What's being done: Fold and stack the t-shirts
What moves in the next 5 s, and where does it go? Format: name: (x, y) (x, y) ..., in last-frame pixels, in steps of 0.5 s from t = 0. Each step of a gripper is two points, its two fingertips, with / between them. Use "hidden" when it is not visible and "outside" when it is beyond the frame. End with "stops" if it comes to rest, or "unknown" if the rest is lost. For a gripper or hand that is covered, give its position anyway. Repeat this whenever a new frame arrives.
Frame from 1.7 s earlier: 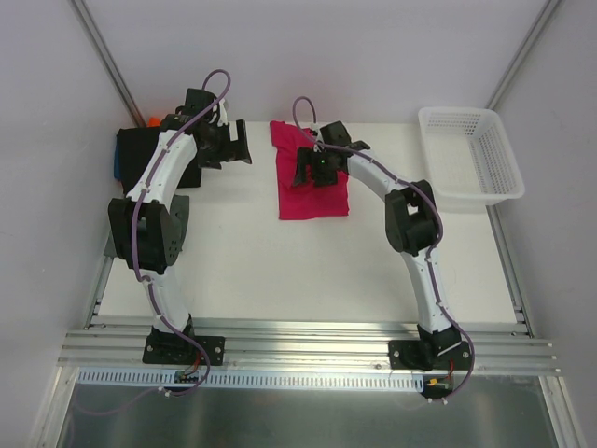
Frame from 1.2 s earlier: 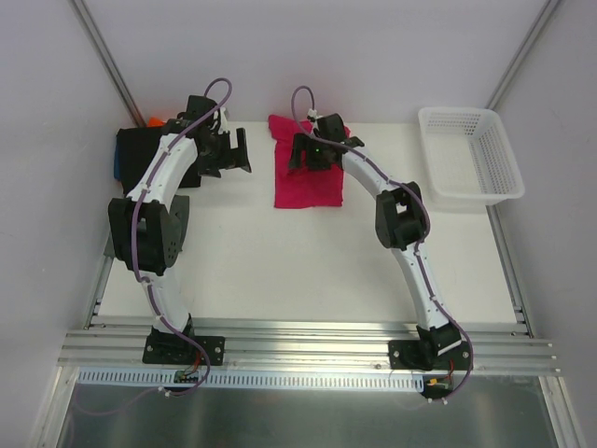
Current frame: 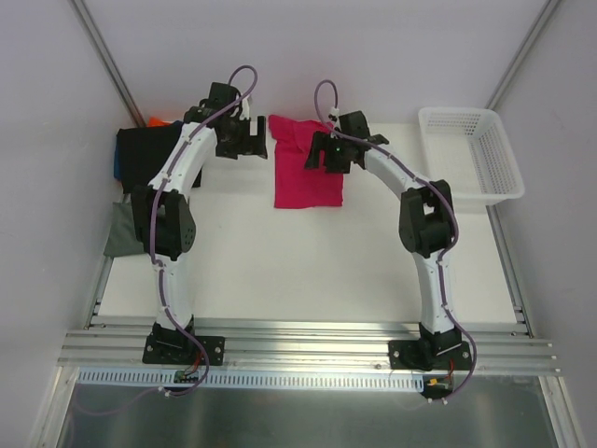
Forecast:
red t-shirt: (308, 162) (307, 162) (309, 184) (315, 195) (318, 197) (318, 197) (318, 197) (318, 197) (318, 197) (319, 191) (319, 184)
robot's left gripper: (237, 157)/(266, 156) (224, 151)/(254, 150) (224, 163)/(253, 161) (234, 212)/(259, 204) (246, 230)/(268, 222) (262, 241)/(283, 235) (276, 247)/(295, 242) (283, 247)/(296, 244) (292, 247)/(293, 247) (289, 236)/(290, 236) (288, 209)/(289, 209)
robot's right gripper: (305, 169)/(325, 172) (298, 180)/(317, 183) (302, 204)/(322, 208) (313, 213)/(334, 217) (337, 230)/(359, 233) (348, 240)/(368, 244) (347, 240)/(360, 243) (345, 242)/(353, 244) (348, 242)/(349, 242) (350, 230)/(350, 230) (348, 206)/(348, 206)

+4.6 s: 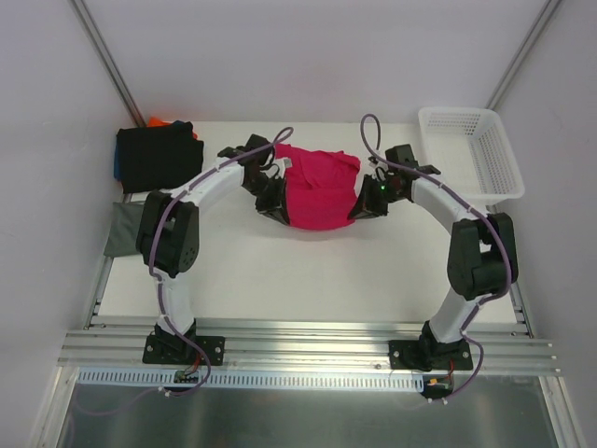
red t-shirt: (319, 187) (319, 183) (320, 183) (322, 188) (323, 188) (323, 185) (323, 185) (325, 181) (327, 176) (328, 178) (329, 181)
robot's left gripper: (289, 223)/(289, 223) (288, 207)/(288, 207) (286, 186)/(287, 186) (290, 180)/(291, 180) (293, 167)/(294, 167) (281, 166)/(304, 169) (251, 138)/(280, 138) (236, 147)/(266, 147) (241, 160)/(269, 161) (278, 185)/(297, 176) (291, 179)/(305, 167)
robot's right gripper: (349, 218)/(349, 218) (349, 203)/(349, 203) (351, 178)/(351, 178) (348, 178)/(348, 178) (351, 168)/(351, 168) (345, 164)/(351, 167) (334, 144)/(350, 148) (309, 175)/(324, 180) (330, 147)/(344, 153) (321, 167)/(335, 173) (323, 171)/(337, 177)

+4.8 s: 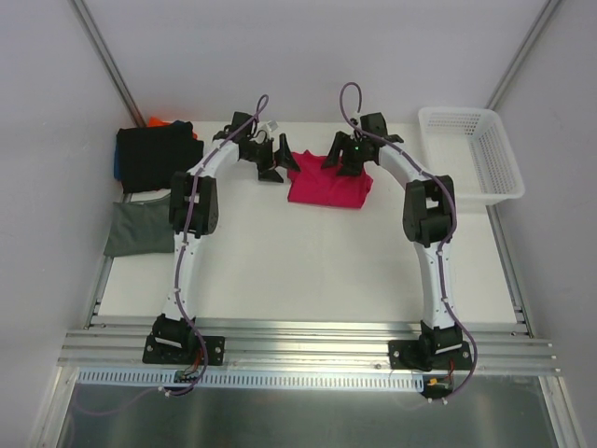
red t-shirt: (329, 180) (329, 182) (328, 184) (326, 185) (287, 183) (231, 196) (195, 213) (167, 211) (152, 211) (151, 215) (151, 217)
robot's left gripper: (284, 180)/(301, 170) (296, 179)/(307, 166) (304, 184)/(308, 178) (302, 185)/(302, 184) (267, 165)/(268, 164) (221, 191)/(222, 190) (178, 208)/(179, 207) (139, 196)/(140, 195) (132, 205)/(133, 204) (121, 217)/(123, 217) (120, 213)/(122, 212)
robot's right gripper: (323, 168)/(337, 174) (321, 172)/(336, 178) (313, 174)/(329, 179) (315, 175)/(331, 179) (352, 144)/(368, 150) (362, 145)/(379, 153) (362, 149)/(379, 157) (364, 151)/(380, 159) (365, 153)/(381, 162) (367, 159)/(382, 168) (368, 162)/(384, 171)

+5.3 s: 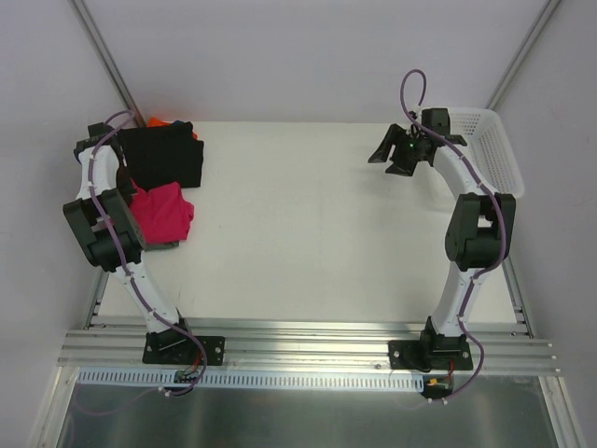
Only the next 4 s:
red t-shirt: (153, 217) (151, 219) (149, 222) (145, 225) (146, 227) (146, 231) stops
robot's left gripper: (122, 211)/(124, 210) (99, 220)/(134, 214) (148, 198)/(182, 198) (157, 203)/(189, 202) (166, 210)/(196, 208) (167, 231)/(197, 228) (164, 205)/(194, 202) (188, 127)/(221, 125) (225, 123)/(258, 133)
robot's right gripper: (370, 161)/(386, 170) (371, 160)/(387, 170) (372, 160)/(388, 169) (377, 163)/(393, 173) (379, 164)/(396, 174) (378, 164)/(396, 173) (377, 164)/(395, 173) (396, 118)/(424, 126) (410, 155)/(443, 162)

